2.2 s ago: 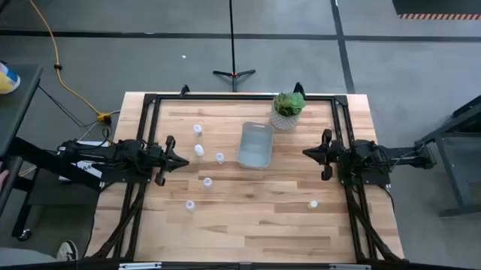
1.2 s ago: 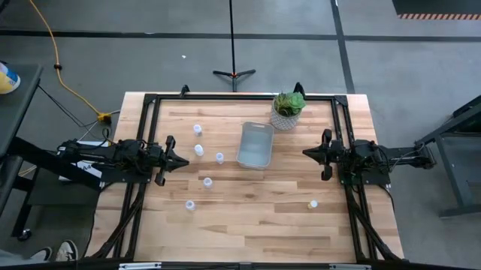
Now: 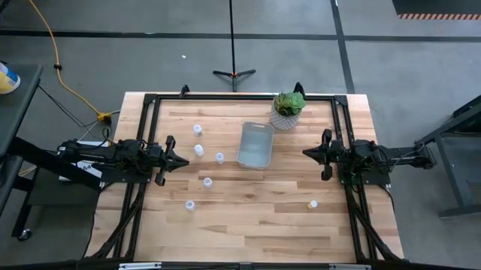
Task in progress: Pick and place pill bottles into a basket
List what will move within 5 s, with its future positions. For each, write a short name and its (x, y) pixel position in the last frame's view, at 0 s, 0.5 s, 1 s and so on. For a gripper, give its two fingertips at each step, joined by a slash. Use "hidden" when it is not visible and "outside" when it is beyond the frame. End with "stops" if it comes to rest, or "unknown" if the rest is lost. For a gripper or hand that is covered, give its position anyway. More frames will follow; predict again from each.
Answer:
robot's left gripper: (189, 161)/(188, 164) (189, 162)/(188, 164) (189, 161)/(188, 164) (189, 161)/(188, 164) (190, 154)/(189, 156) (189, 150)/(189, 153) (189, 146)/(189, 147) (188, 142)/(188, 143) stops
robot's right gripper: (303, 152)/(303, 152) (303, 152)/(303, 152) (303, 152)/(303, 152) (303, 152)/(303, 152) (303, 152)/(303, 152) (304, 149)/(304, 149) (309, 139)/(309, 138) (306, 149)/(304, 139) (297, 162)/(297, 151) (297, 184)/(298, 174) (302, 202)/(304, 191)

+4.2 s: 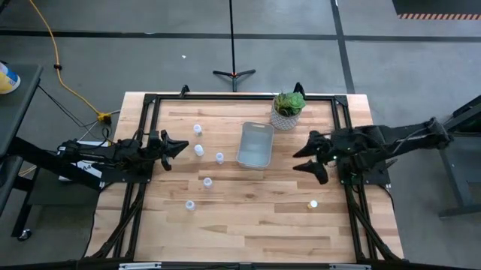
robot's right gripper: (293, 168)/(293, 158) (299, 193)/(301, 181) (306, 209)/(308, 197) (309, 210)/(310, 198) (310, 209)/(310, 196) (312, 210)/(311, 198) (312, 209)/(312, 198) (313, 209)/(313, 201) (314, 208)/(314, 204) (294, 206)/(294, 202) (258, 167)/(258, 163)

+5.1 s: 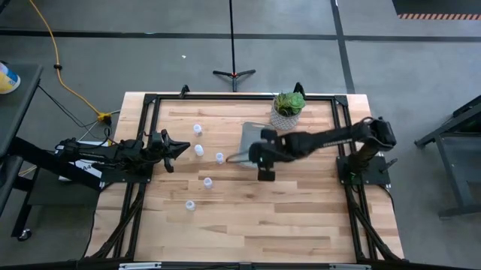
robot's left gripper: (189, 143)/(190, 145) (189, 143)/(190, 145) (189, 142)/(190, 144) (189, 142)/(190, 144) (189, 142)/(190, 144) (189, 142)/(190, 144) (189, 142)/(190, 144) (189, 142)/(190, 144) (189, 142)/(190, 144) (189, 142)/(189, 144) (176, 123)/(175, 131)
robot's right gripper: (257, 160)/(257, 154) (262, 153)/(261, 148) (265, 156)/(263, 152) (261, 157)/(259, 152) (261, 161)/(259, 156) (261, 162)/(259, 155) (240, 145)/(240, 138) (269, 129)/(269, 127) (307, 138)/(307, 137) (304, 134)/(305, 133) (305, 131)/(307, 128)

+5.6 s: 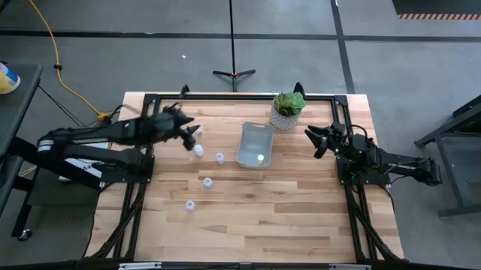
white pill bottle: (198, 130) (198, 130) (198, 130) (198, 130) hidden hidden hidden hidden hidden (248, 127) (252, 133)
robot's left gripper: (194, 117)/(200, 124) (200, 116)/(205, 120) (193, 117)/(203, 123) (191, 121)/(201, 128) (191, 121)/(201, 128) (192, 127)/(202, 134) (195, 126)/(203, 133) (197, 126)/(202, 130) (230, 110)/(234, 116) (250, 125)/(252, 133) (248, 135)/(250, 142)

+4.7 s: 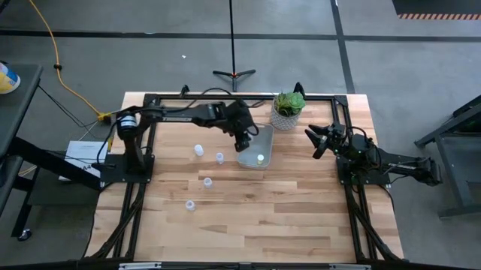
white pill bottle: (252, 131) (252, 134) (252, 136) (254, 140) (257, 144) stops
white pill bottle: (199, 150) (199, 150) (199, 150) (199, 150) (198, 150) (195, 159) (193, 161) (193, 161) (192, 161) hidden hidden
robot's left gripper: (249, 131)/(251, 139) (247, 135)/(249, 142) (247, 133)/(249, 143) (242, 126)/(245, 137) (203, 139)/(206, 150) (195, 147)/(199, 156) (195, 145)/(198, 155) (189, 156)/(199, 162) (188, 161)/(198, 165) (191, 161)/(198, 165) (221, 137)/(226, 143)

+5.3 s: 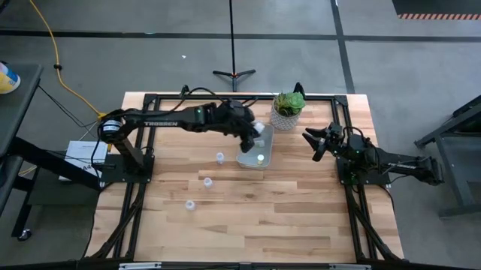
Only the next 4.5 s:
white pill bottle: (257, 128) (264, 132) (268, 132) (270, 133) (270, 135) (269, 137) (268, 138) hidden (264, 139) (263, 139)
robot's left gripper: (258, 127)/(261, 134) (265, 132)/(267, 139) (271, 129)/(272, 136) (272, 132)/(274, 139) (272, 133)/(273, 140) (271, 132)/(273, 142) (274, 129)/(276, 141) (266, 135)/(268, 146) (222, 135)/(226, 148) (218, 141)/(222, 154)

